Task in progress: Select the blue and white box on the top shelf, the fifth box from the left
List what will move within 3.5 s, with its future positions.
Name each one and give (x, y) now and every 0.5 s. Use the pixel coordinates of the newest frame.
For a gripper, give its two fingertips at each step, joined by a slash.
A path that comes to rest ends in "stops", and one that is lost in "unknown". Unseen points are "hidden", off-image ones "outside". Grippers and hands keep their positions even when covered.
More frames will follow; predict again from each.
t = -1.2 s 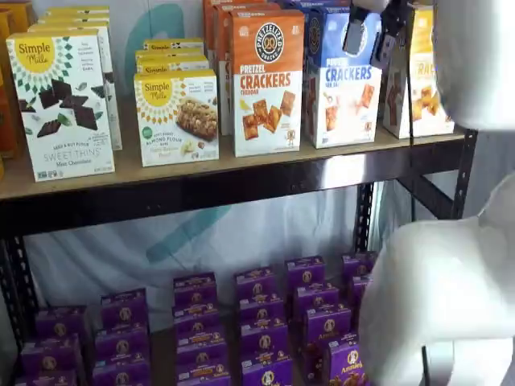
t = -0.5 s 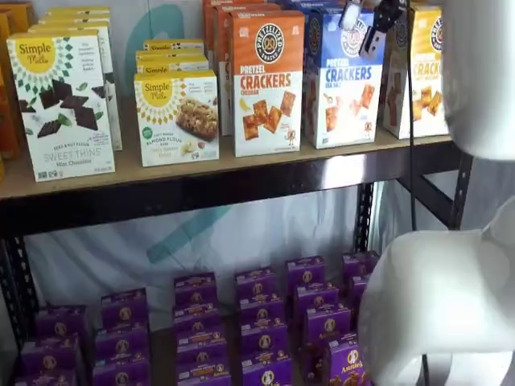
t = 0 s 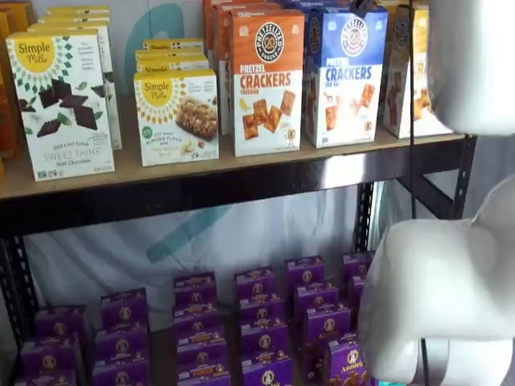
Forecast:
black two-finger gripper: (345, 0)/(357, 15) (344, 2)/(355, 16) (343, 11)/(352, 26) (344, 22)/(353, 37) (347, 30)/(358, 44) stops

